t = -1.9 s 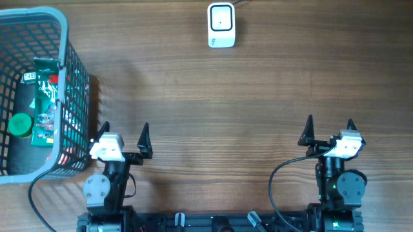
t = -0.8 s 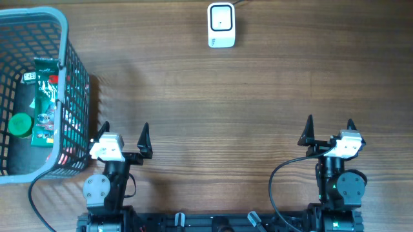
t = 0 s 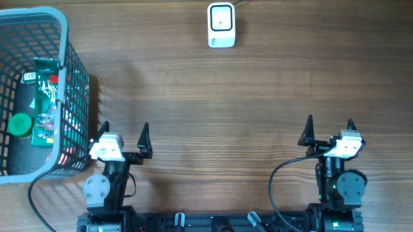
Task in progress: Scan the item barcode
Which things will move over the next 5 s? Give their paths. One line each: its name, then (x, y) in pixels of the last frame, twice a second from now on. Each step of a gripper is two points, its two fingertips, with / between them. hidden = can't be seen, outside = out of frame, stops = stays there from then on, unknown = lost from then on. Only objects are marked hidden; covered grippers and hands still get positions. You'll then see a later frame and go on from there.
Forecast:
green-lidded jar: (21, 126) (21, 126) (21, 126) hidden hidden hidden hidden hidden hidden hidden (235, 130)
robot's left gripper: (110, 122)/(144, 124) (126, 112)/(162, 130) (100, 56)/(136, 53) outside (23, 144)/(24, 112) (34, 141)/(35, 123) outside (137, 68)/(156, 55) (221, 127)/(239, 123) (217, 134)/(246, 128) (58, 44)/(91, 11)

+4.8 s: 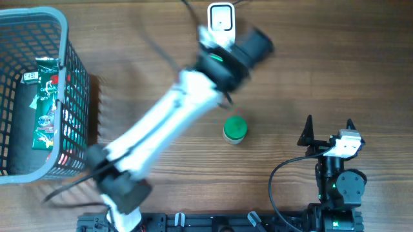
green 3M gloves package: (52, 104) (52, 104) (52, 104) (53, 103) (55, 95) (14, 59) (79, 64) (186, 90) (207, 113) stops
small pink and white packet: (58, 156) (58, 156) (58, 156) (58, 156) (70, 151) (70, 151) (70, 151) (70, 151) (70, 151) hidden (70, 151)
light teal wipes packet: (46, 102) hidden hidden hidden hidden (63, 98) hidden (63, 98) (63, 98) hidden (63, 98)
small green and white box: (37, 77) (37, 77) (37, 77) (37, 77) (54, 73) stops
robot's left gripper: (190, 69)/(227, 60) outside (35, 125)/(53, 98) (46, 130)/(64, 105) (71, 102)/(71, 102) outside (79, 73)/(79, 73) (175, 94)/(175, 94) (184, 110)/(212, 112) (78, 38)/(119, 20) (21, 114)/(34, 77)

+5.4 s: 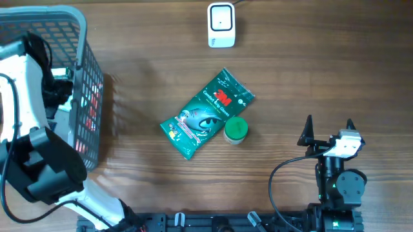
small pink and white packet: (70, 151) (70, 151) (70, 151) (29, 97) (118, 54) (157, 92) (174, 105) (172, 99) stops
robot's left gripper: (50, 132)/(65, 104) (60, 156)/(71, 129) (71, 150)/(72, 148) (26, 91)/(26, 91) (112, 46)/(112, 46) (157, 83)/(157, 83) (163, 104)/(176, 97) (124, 29)/(163, 16) (1, 80)/(22, 41) (52, 115)/(67, 87) (62, 121)/(74, 94)

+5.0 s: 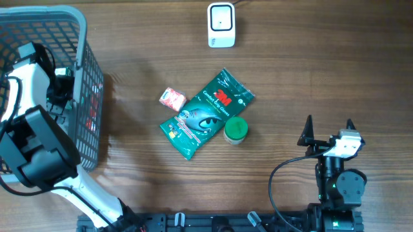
light teal wipes packet: (63, 98) (76, 88) (89, 77) (102, 66) (196, 89) (244, 107) (264, 115) stops
robot's left gripper: (63, 121)/(75, 94) (64, 105)/(64, 105) (41, 89)/(41, 89) (96, 80)/(97, 80) (191, 97)/(191, 97) (262, 107)/(262, 107) (244, 81)/(261, 90) (66, 54)/(112, 45) (8, 104)/(32, 71) (30, 99)/(46, 71) (50, 86)/(67, 62)
robot's right gripper: (310, 116)/(347, 119) (310, 116)/(347, 119) (310, 116)/(347, 119) (310, 116)/(347, 119) (310, 116)/(347, 119) (310, 116)/(347, 119) (310, 116)/(347, 119) (310, 116)/(347, 119) (294, 120)/(328, 117) (293, 120)/(306, 135) (305, 125)/(286, 147)

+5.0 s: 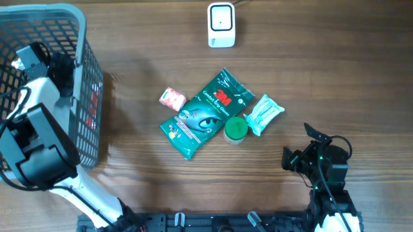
green 3M gloves package: (207, 113) (207, 113) (207, 113) (207, 113) (207, 113) (207, 113) (209, 113) (216, 108) stops
small green and white box: hidden hidden hidden (28, 81) (118, 92) hidden hidden (157, 133) stops
robot's left gripper: (50, 86)/(67, 63) (60, 75)/(60, 74) (49, 82)/(50, 82) (35, 92)/(35, 91) (136, 111)/(137, 111) (163, 123)/(163, 123) (160, 135)/(161, 134) (140, 102)/(170, 86) (8, 114)/(17, 74) (57, 113)/(78, 89) (73, 119)/(100, 105)
robot's right gripper: (305, 125)/(286, 147) (304, 127)/(285, 150) (312, 127)/(292, 148) (352, 101)/(365, 123) (334, 92)/(354, 105) (297, 106)/(303, 122) (287, 96)/(311, 112) (284, 99)/(309, 114) (284, 103)/(308, 119) stops

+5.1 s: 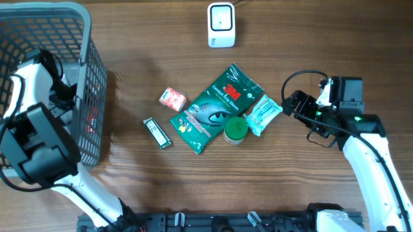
light teal wipes packet: (264, 115) (264, 115) (264, 115) (264, 115) (264, 115) (264, 115) (264, 115) (263, 113) (268, 119) (278, 135) (263, 140)
red stick sachet: (91, 113) (86, 112) (86, 110) (108, 112) (145, 116) (182, 120) (196, 122) stops
robot's left gripper: (68, 123)/(95, 108) (62, 128)/(85, 107) (56, 118)/(77, 93) (79, 121)/(91, 110) (33, 68)/(33, 68) (196, 87)/(196, 87) (170, 83)/(204, 76) (61, 35)/(111, 7) (57, 41)/(107, 14) (26, 42)/outside (26, 45)/(69, 2)
robot's right gripper: (284, 103)/(308, 118) (284, 102)/(308, 118) (284, 102)/(308, 118) (284, 102)/(308, 118) (284, 101)/(308, 118) (284, 102)/(307, 120) (287, 102)/(304, 121) (259, 115)/(273, 131) (263, 110)/(267, 113) (282, 139)/(283, 141) (266, 141)/(267, 143)

